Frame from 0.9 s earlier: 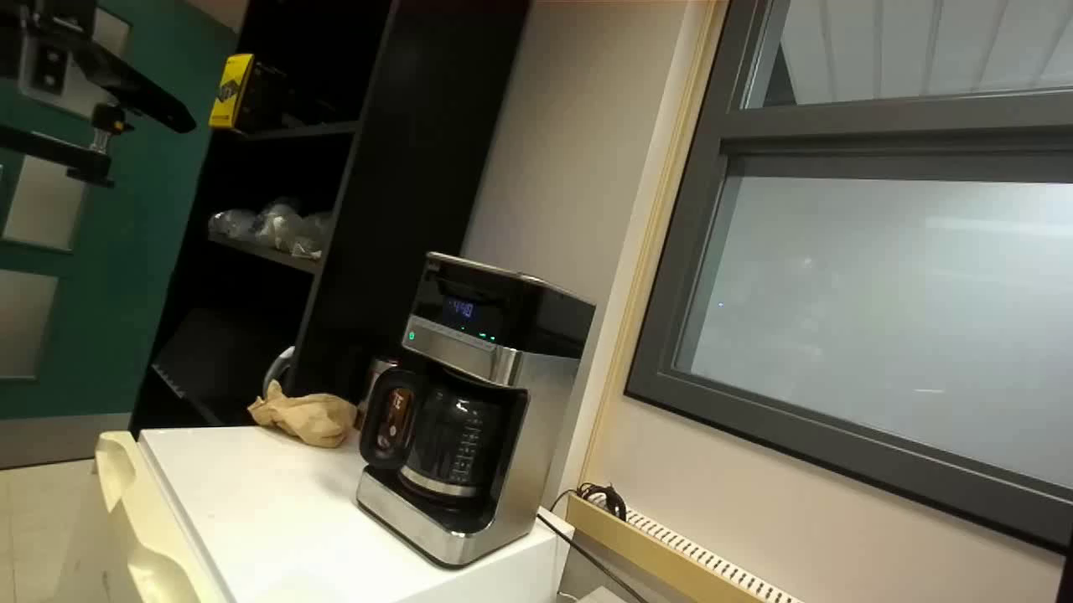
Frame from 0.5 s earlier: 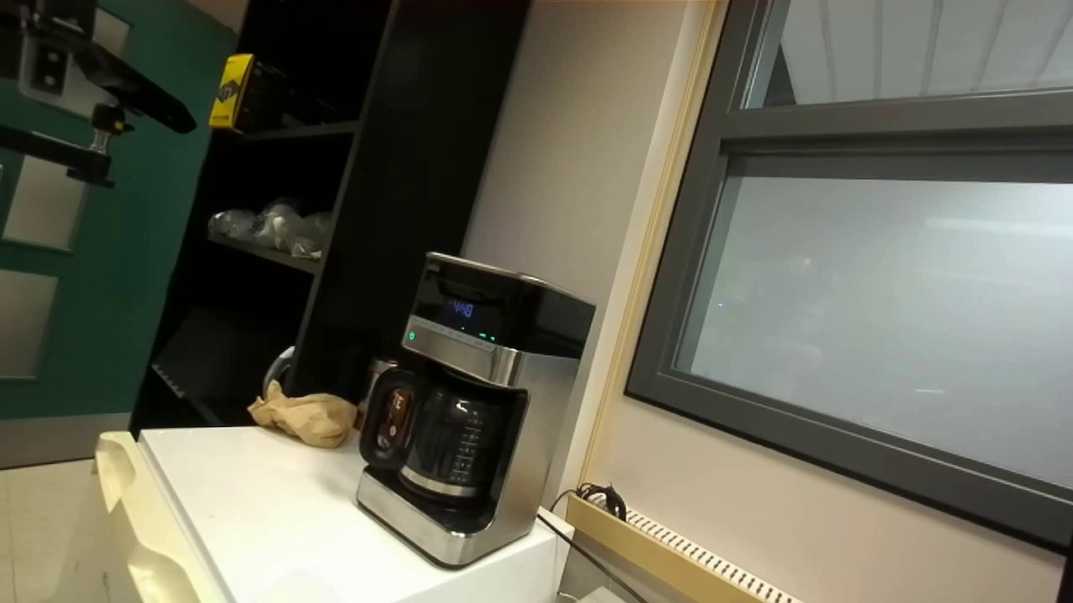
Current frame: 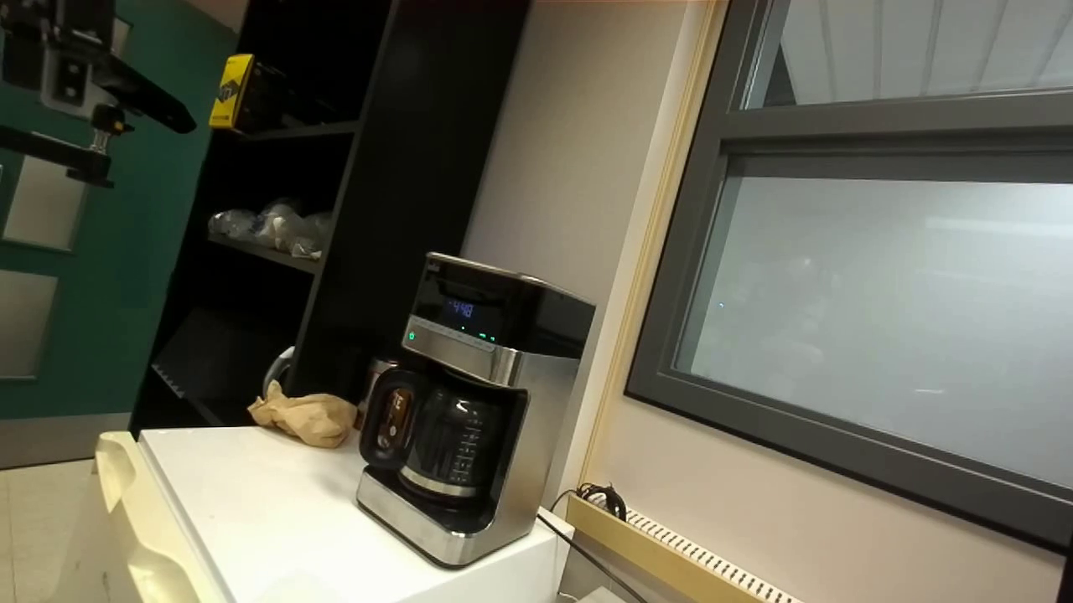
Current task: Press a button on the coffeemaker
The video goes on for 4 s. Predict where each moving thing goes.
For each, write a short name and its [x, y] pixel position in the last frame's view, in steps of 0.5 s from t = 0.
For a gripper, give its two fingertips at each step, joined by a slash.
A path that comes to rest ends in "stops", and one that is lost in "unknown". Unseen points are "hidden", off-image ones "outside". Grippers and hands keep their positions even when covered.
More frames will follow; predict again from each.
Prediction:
robot gripper: [67, 104]/[52, 109] [211, 181]/[182, 154] [300, 209]/[272, 174] [385, 234]/[359, 192] [441, 272]/[416, 232] [474, 320]/[447, 291] [476, 346]/[457, 333] [478, 353]/[461, 342] [475, 353]/[460, 343]

